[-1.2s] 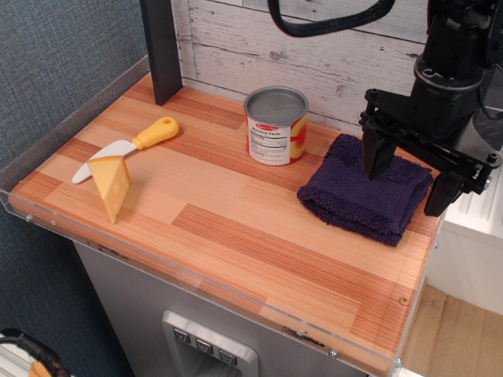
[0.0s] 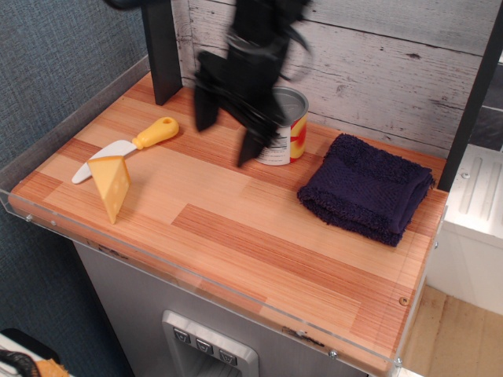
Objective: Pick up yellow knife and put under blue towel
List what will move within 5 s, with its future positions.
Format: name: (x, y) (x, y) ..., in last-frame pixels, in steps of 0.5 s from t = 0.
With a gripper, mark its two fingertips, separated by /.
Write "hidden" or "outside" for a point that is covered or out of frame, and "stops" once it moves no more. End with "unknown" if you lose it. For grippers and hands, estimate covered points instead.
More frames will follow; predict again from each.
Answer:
toy knife with yellow handle: (126, 148) (126, 148) (126, 148) (126, 148) (125, 147) (123, 135) (127, 114) (145, 123) (176, 156) (217, 189) (259, 222)
black robot gripper: (202, 130)/(242, 165) (148, 112)/(184, 138) (133, 120)/(165, 143) (132, 130)/(158, 148) (136, 134)/(155, 147) (138, 123)/(155, 136) (145, 104)/(162, 118) (159, 108)/(182, 121) (178, 137)/(206, 145) (202, 176)/(226, 173) (227, 215)/(247, 201)

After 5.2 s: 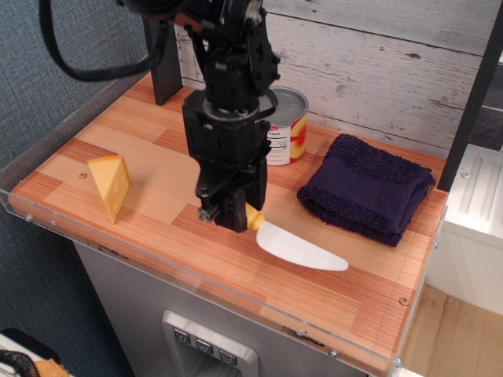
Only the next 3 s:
toy knife with yellow handle: (275, 235) (285, 260) (295, 267) stops
black robot gripper: (237, 231)/(255, 212) (248, 255)/(265, 234) (255, 265)/(278, 237) (242, 243)/(279, 212) (232, 201)/(287, 181) (211, 147)/(272, 150) (178, 106)/(233, 124)

